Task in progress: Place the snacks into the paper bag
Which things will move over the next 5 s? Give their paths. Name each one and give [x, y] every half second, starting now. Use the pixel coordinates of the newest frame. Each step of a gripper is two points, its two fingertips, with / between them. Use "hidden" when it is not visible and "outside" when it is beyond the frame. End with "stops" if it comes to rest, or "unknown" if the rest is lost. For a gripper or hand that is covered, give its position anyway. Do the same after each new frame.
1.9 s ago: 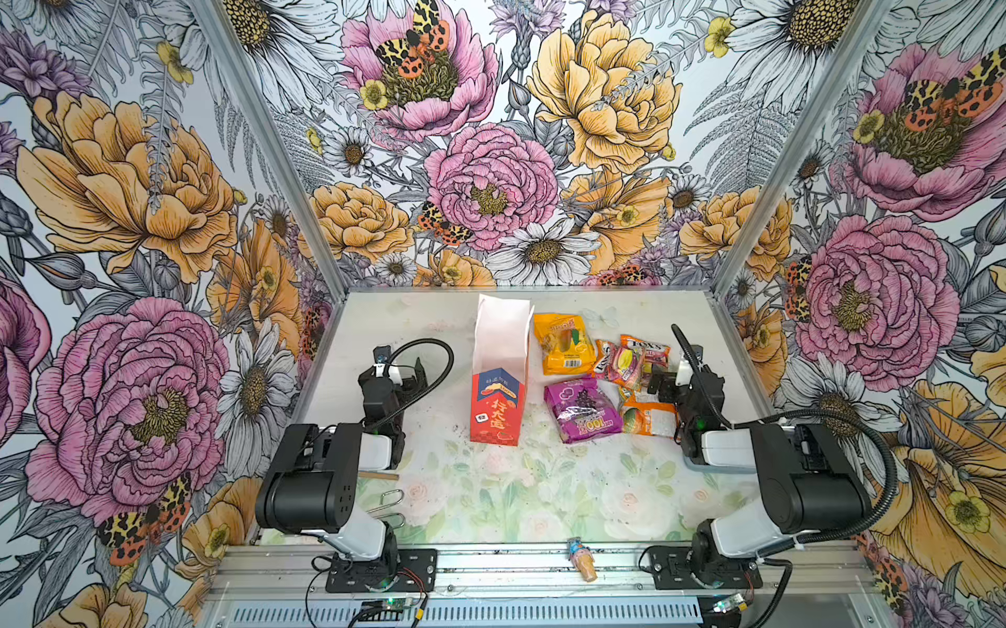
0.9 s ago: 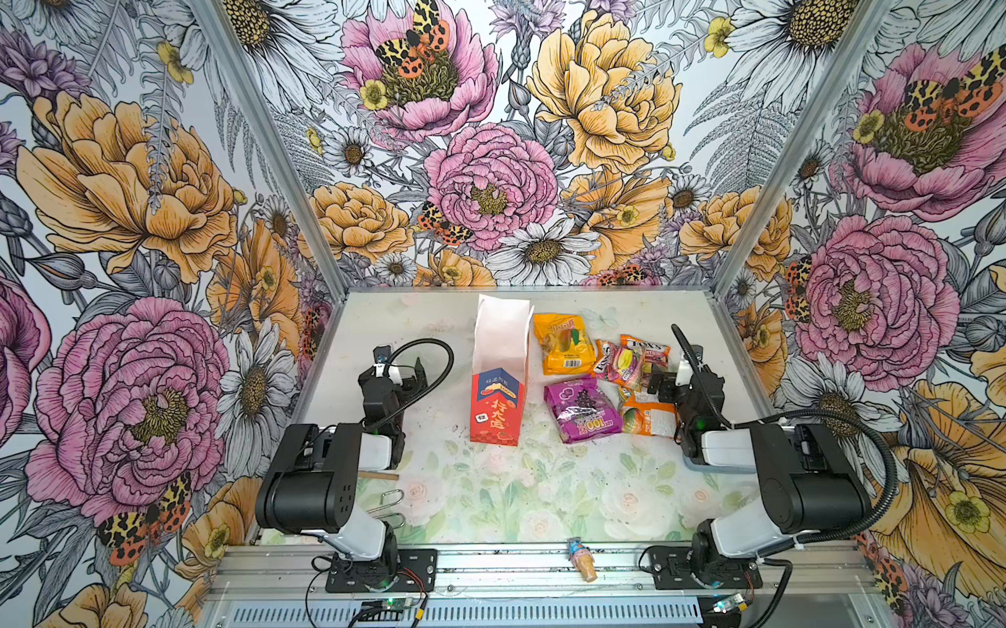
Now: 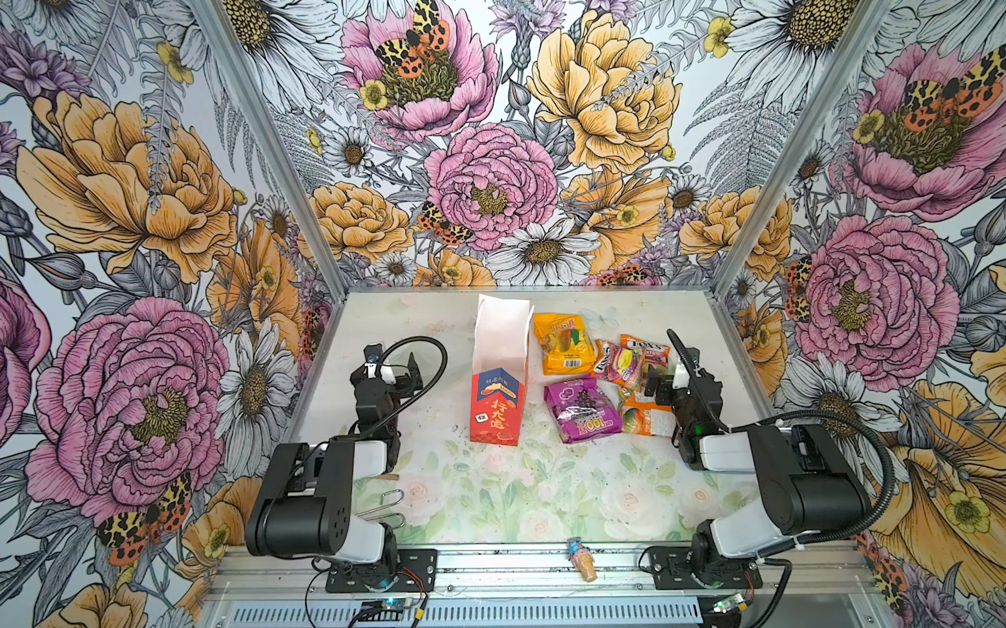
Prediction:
robot's left gripper: [373, 361]/[413, 355] [359, 349]/[402, 339] [361, 315]/[407, 301] [430, 327]/[475, 322] [459, 340]/[505, 341] [457, 344]/[496, 344] [456, 346]/[484, 345] [461, 351]/[482, 349] [470, 352]/[472, 351] stops
robot's right gripper: [652, 366]/[691, 368] [648, 342]/[689, 341] [623, 346]/[660, 347] [611, 364]/[648, 367] [608, 368]/[646, 371] [608, 368]/[646, 371] [607, 371]/[645, 373] [607, 371]/[645, 373] [607, 372]/[643, 374] [600, 375]/[637, 377] [569, 380]/[606, 377]

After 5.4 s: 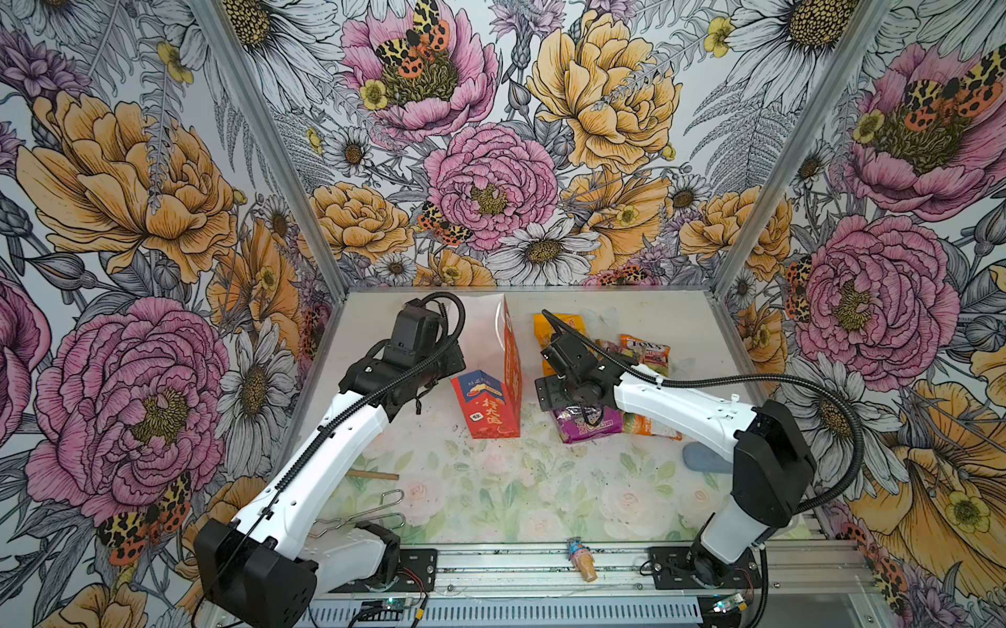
purple snack packet: [582, 408] [583, 408] [587, 407] [591, 403] [574, 358] [538, 272] [478, 230] [466, 259] [474, 276] [476, 293] [473, 302]
robot's right gripper: [543, 394]/[579, 386] [552, 406]/[581, 397] [565, 399]/[571, 397] [579, 392]/[581, 392] [579, 345]/[580, 345] [550, 266]/[551, 265] [494, 208]/[495, 207] [476, 244]/[477, 244] [492, 258]/[493, 258] [484, 276]/[486, 276] [480, 288]/[481, 288]

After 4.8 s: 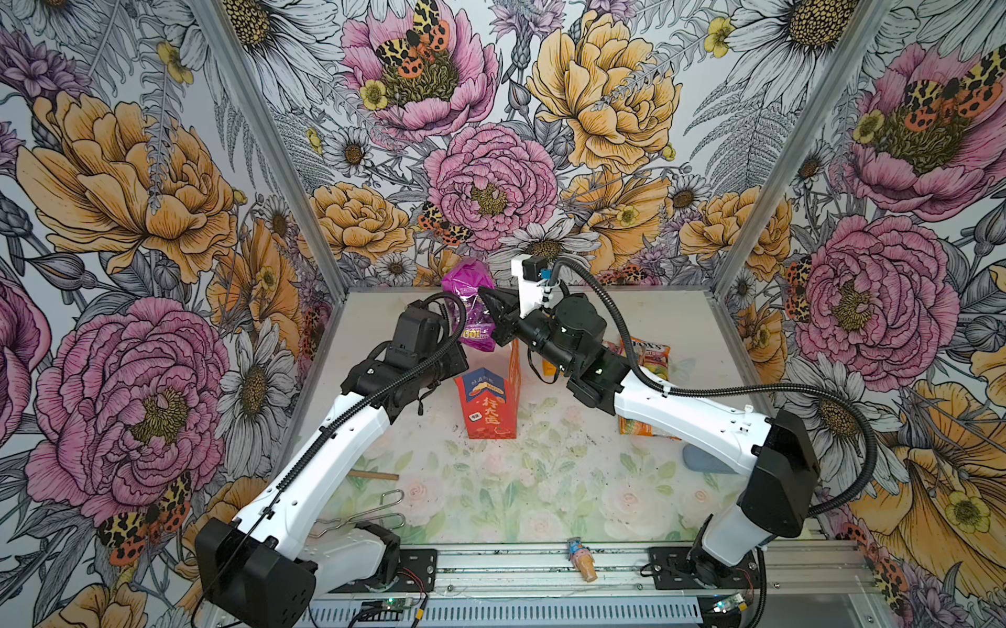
purple snack packet: [473, 303] [473, 302] [474, 301] [474, 301] [475, 301] [477, 299] [484, 308] [495, 355] stops
robot's right gripper: [481, 288]/[482, 287] [479, 287]/[480, 287] [479, 287]/[480, 287] [483, 290]/[484, 289] [481, 291]/[482, 290] [485, 288]/[486, 287] [482, 285]/[496, 277] [481, 285]/[506, 271] [546, 240]/[588, 228] [571, 265]/[610, 265] [537, 320]/[568, 316]

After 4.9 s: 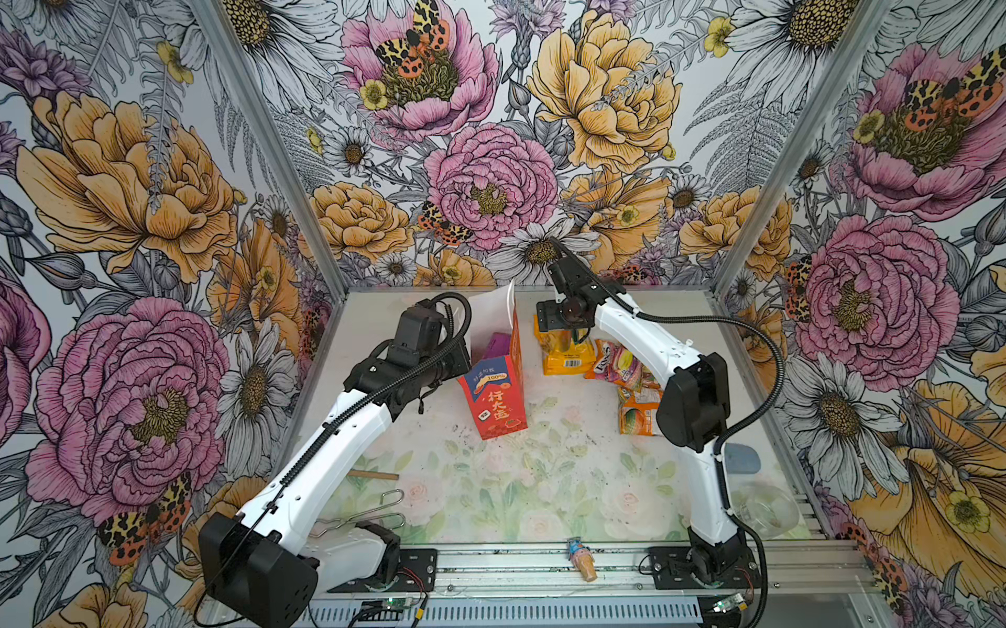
yellow snack packet: [564, 344] [564, 344] [564, 344] [567, 342] [564, 345] [549, 285] [508, 240] [483, 237] [481, 262] [488, 282] [486, 300]
robot's right gripper: [542, 320]/[574, 317] [539, 329]/[566, 319] [537, 341]/[561, 327] [550, 338]/[557, 334] [556, 332]/[558, 331] [569, 276]/[572, 275] [522, 234]/[524, 232] [488, 217]/[490, 216] [489, 253]/[491, 251] [496, 272]/[498, 270] [490, 290]/[492, 288]

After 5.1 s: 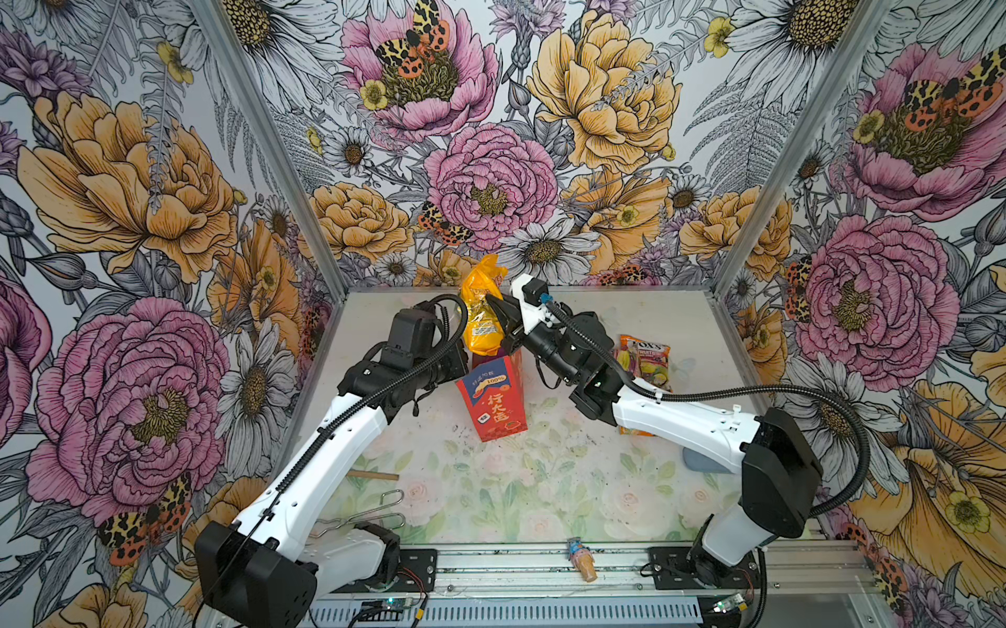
yellow snack packet: [484, 305] [490, 311] [493, 321] [495, 316] [494, 305] [497, 316] [508, 327] [511, 332] [512, 335] [511, 343] [512, 359]
robot's right gripper: [490, 294]/[492, 292] [496, 302]/[498, 300] [497, 312]/[499, 310] [501, 308]/[503, 307] [495, 294]/[497, 292] [499, 311]/[501, 309] [513, 320]/[515, 318] [516, 331]/[518, 329] [516, 333]/[518, 331] [514, 336]/[516, 334] [514, 336]/[526, 324]

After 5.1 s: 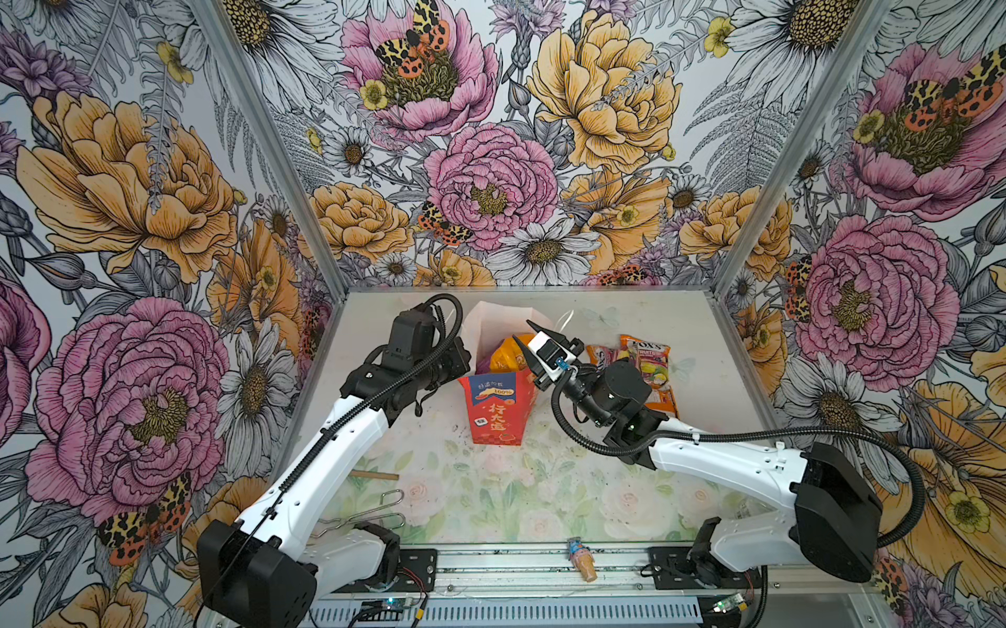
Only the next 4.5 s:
robot's right gripper: [514, 336]/[527, 322] [523, 331]/[543, 314] [563, 301]/[593, 285] [576, 329]/[608, 318] [563, 330]/[594, 319] [553, 327]/[583, 317] [541, 291]/[571, 277] [538, 295]/[567, 280] [539, 296]/[567, 280] [543, 303]/[571, 285]

